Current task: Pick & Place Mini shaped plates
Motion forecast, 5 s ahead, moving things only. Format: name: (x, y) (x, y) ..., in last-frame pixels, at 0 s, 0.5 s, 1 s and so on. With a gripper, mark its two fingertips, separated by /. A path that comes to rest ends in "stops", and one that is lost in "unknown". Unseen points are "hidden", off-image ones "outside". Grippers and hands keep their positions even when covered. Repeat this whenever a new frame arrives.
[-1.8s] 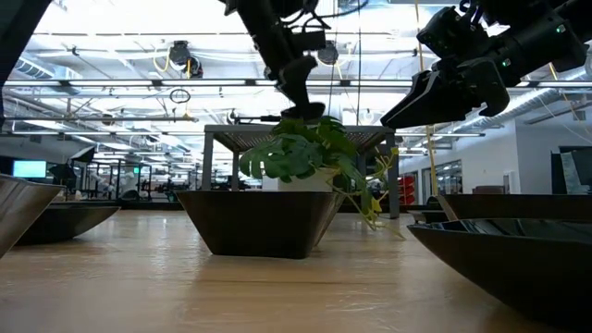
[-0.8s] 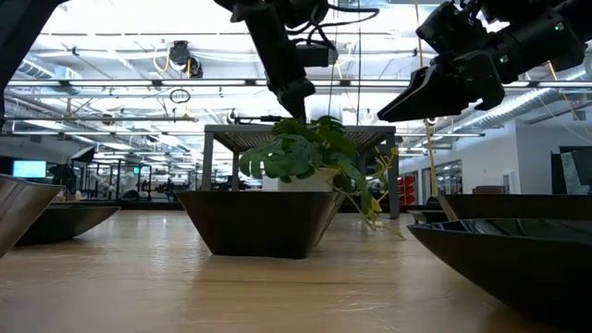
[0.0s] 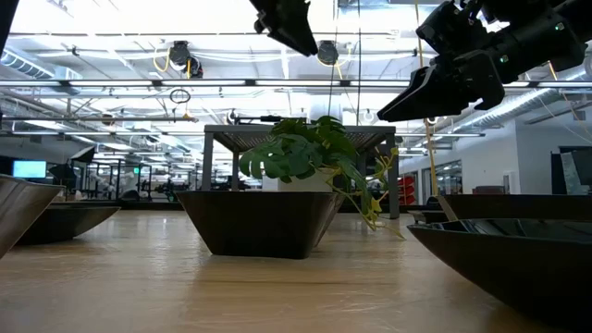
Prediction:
black rounded mini plate: (44, 223) (44, 223) (44, 223) (44, 223) (44, 223) (44, 223) (44, 223) (44, 223) (56, 222) (91, 187) (146, 103)
robot's left gripper: (310, 53)/(316, 52) (314, 45)/(323, 41) (305, 54)/(313, 52) (206, 71)/(205, 57) (97, 69)/(75, 53) outside outside outside (14, 226)/outside (10, 229)/(8, 229) (93, 115)/(91, 115)

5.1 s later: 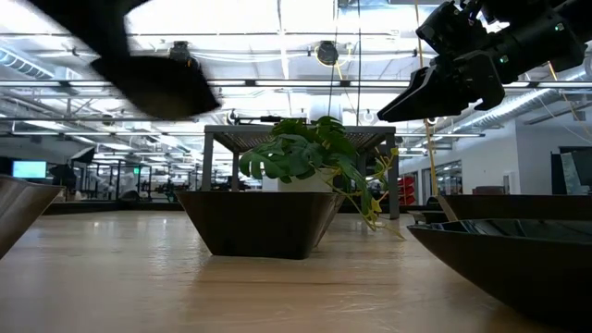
black rounded mini plate: (157, 86) (273, 59) (308, 86) (299, 98) (292, 108) hidden hidden hidden hidden hidden hidden
robot's left gripper: (132, 84)/(132, 84) (270, 58)/(270, 59) (311, 84)/(312, 84) (302, 99)/(302, 99) (295, 105)/(296, 106) (291, 105)/(294, 107) (300, 80)/(306, 78) (240, 74)/(239, 58) (153, 85)/(121, 62) outside outside

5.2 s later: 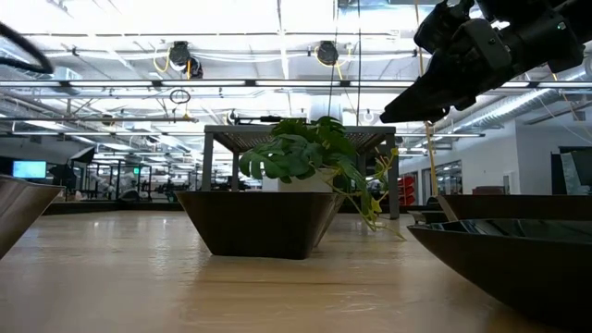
small black dish: hidden hidden hidden hidden hidden hidden (259, 99) (256, 110) (254, 120) stops
robot's left gripper: outside outside outside outside outside (282, 40)/(283, 41) (261, 101)/(261, 101) (258, 111)/(258, 111) (256, 110)/(258, 112) (267, 99)/(272, 101) (283, 72)/(289, 61)

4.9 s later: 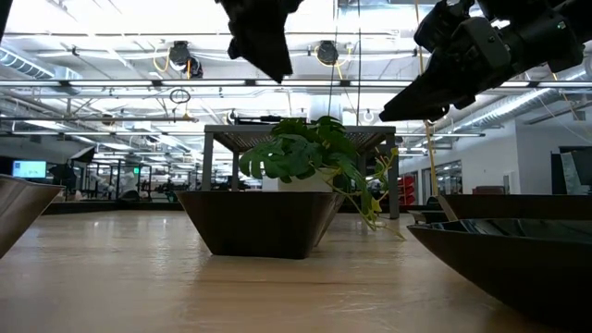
small black dish: hidden hidden hidden hidden hidden hidden hidden (439, 123) (346, 82) (307, 101) hidden
robot's left gripper: (283, 83)/(289, 76) (267, 39)/(268, 21) (243, 2)/outside (250, 6)/outside (255, 13)/outside (255, 13)/outside (255, 13)/outside (255, 13)/outside (255, 13)/outside (254, 14)/outside (252, 28)/(249, 9)
robot's right gripper: (388, 107)/(384, 114) (377, 81)/(375, 92) (430, 117)/(421, 128) (568, 186)/(553, 184) (566, 206)/(547, 199) (557, 215)/(546, 209) (538, 198)/(538, 198) (445, 108)/(445, 108) (338, 64)/(338, 64) (308, 100)/(308, 100) (302, 98)/(303, 96)

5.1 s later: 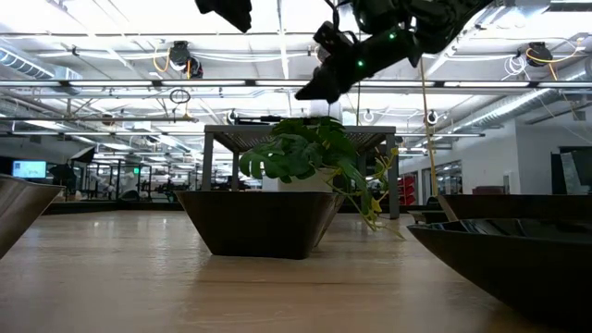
black square mini plate: (262, 222) (262, 222) (262, 222) (262, 222) (262, 222) (262, 222) (262, 222) (262, 222) (262, 222) (277, 171) (317, 60)
robot's left gripper: (250, 30)/(248, 12) (248, 31)/(246, 12) (245, 32)/(242, 14) (243, 35)/(240, 17) (113, 97)/(81, 71) (76, 126)/(32, 99) (90, 130)/(54, 109) (90, 131)/(53, 110) (87, 132)/(50, 113) (91, 133)/(53, 115) (143, 121)/(113, 102)
robot's right gripper: (300, 95)/(303, 92) (314, 55)/(317, 54) (442, 76)/(429, 86) (467, 156)/(452, 155) (424, 115)/(411, 119) (394, 65)/(379, 73) (382, 140)/(359, 136) (359, 201)/(329, 184) (350, 225)/(323, 207) (335, 190)/(335, 190) (354, 35)/(354, 35)

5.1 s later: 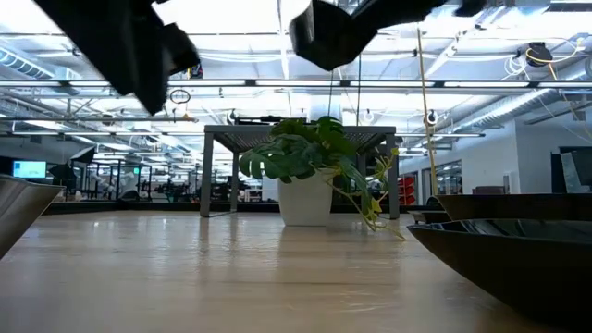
black square mini plate: (327, 36) (342, 90) (349, 119) stops
robot's left gripper: (157, 112)/(128, 91) (242, 60)/(234, 27) outside outside outside outside outside outside outside outside outside
robot's right gripper: (349, 33)/(349, 33) (349, 92)/(349, 92) (352, 117)/(352, 117) (354, 110)/(354, 108) (387, 58)/(385, 61) (453, 81)/(436, 89) (515, 128)/(480, 131) outside/(581, 127) outside outside outside/(565, 239)

